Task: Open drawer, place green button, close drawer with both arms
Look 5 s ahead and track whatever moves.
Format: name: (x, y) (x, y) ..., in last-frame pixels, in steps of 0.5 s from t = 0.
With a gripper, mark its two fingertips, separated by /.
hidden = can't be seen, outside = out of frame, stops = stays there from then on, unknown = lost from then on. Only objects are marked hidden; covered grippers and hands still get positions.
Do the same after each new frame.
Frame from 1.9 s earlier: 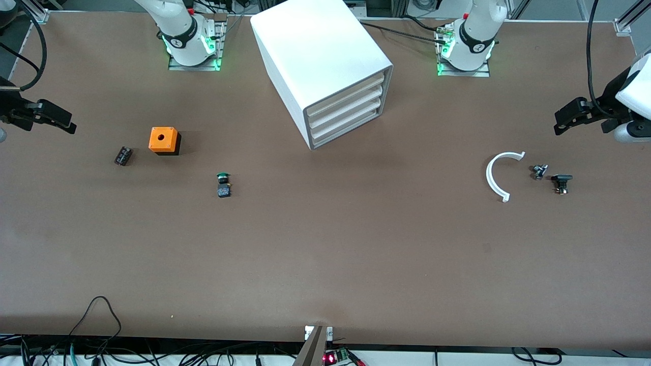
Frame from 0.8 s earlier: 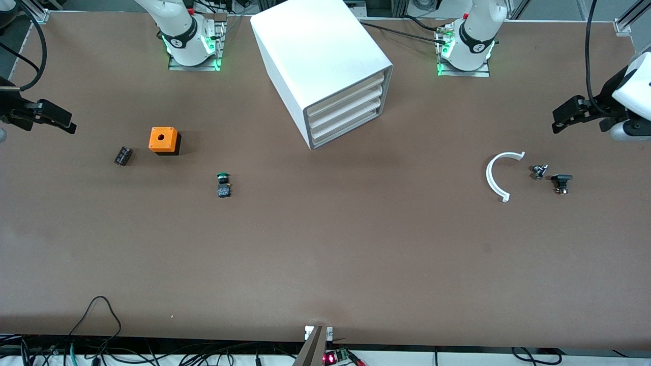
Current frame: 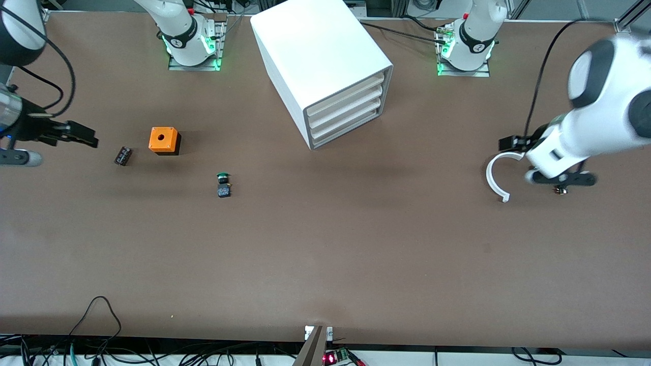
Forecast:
white drawer: (332, 104) (332, 104) (332, 104) (332, 104) (332, 104) (348, 122) (360, 137) stops
robot's left gripper: (501, 149)/(537, 150) (420, 153)/(442, 151) (363, 133)/(377, 133) (347, 119)/(361, 120) (342, 116)/(351, 116) (362, 143)/(367, 143) (378, 164)/(386, 164) (419, 191)/(437, 196) (495, 170)/(526, 181) (538, 126)/(578, 126) (546, 125)/(587, 123)
robot's right gripper: (59, 143)/(97, 144) (102, 168)/(137, 165) (135, 179)/(168, 176) (175, 189)/(205, 189) (196, 189)/(224, 186) (200, 193)/(227, 187) (211, 195)/(237, 188) (210, 195)/(234, 191) (216, 196)/(230, 193) (221, 198)/(232, 196) (223, 204)/(235, 201)

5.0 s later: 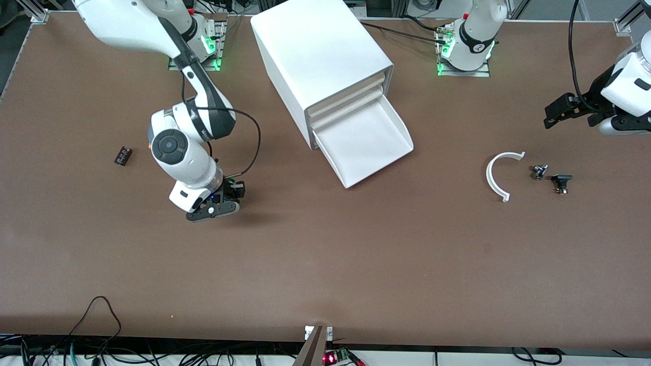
green push button: (231, 189) (275, 184) (319, 164) (340, 147) hidden hidden hidden hidden (357, 141) hidden hidden
white drawer: (362, 140) (362, 140) (362, 140) (362, 140) (362, 140) (362, 140) (362, 140) (362, 140) (360, 138) (349, 125) (338, 111)
robot's left gripper: (547, 125)/(587, 123) (562, 129)/(601, 125) (562, 131)/(601, 126) (564, 134)/(603, 129) (562, 141)/(601, 135) (562, 142)/(601, 136) (552, 145)/(590, 141) (464, 190)/(494, 179) (398, 200)/(422, 187) (377, 182)/(400, 170) (353, 150)/(378, 142)
robot's right gripper: (223, 204)/(236, 201) (266, 201)/(279, 194) (330, 171)/(337, 158) (360, 143)/(359, 132) (363, 145)/(360, 134) (366, 145)/(363, 132) (365, 159)/(365, 135) (282, 213)/(305, 189) (211, 208)/(247, 204) (113, 175)/(151, 185) (53, 159)/(91, 168)

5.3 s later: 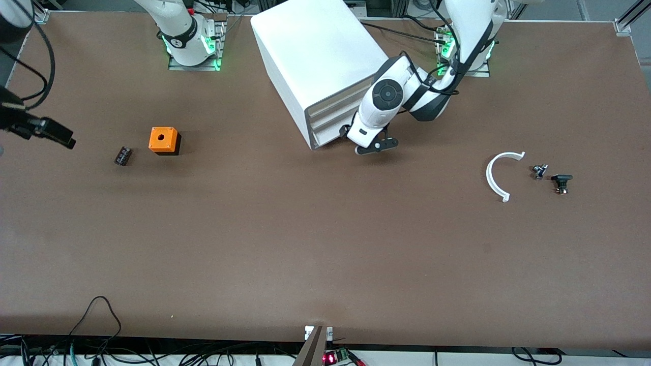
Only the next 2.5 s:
robot's left gripper: (346, 135)/(371, 130) (346, 133)/(371, 128) (424, 175)/(448, 161) (513, 145)/(544, 133) (549, 137)/(587, 126) (554, 139)/(593, 128)
robot's right gripper: (32, 136)/(72, 145) (48, 120)/(86, 128) (49, 132)/(87, 138) (44, 129)/(84, 133) stops

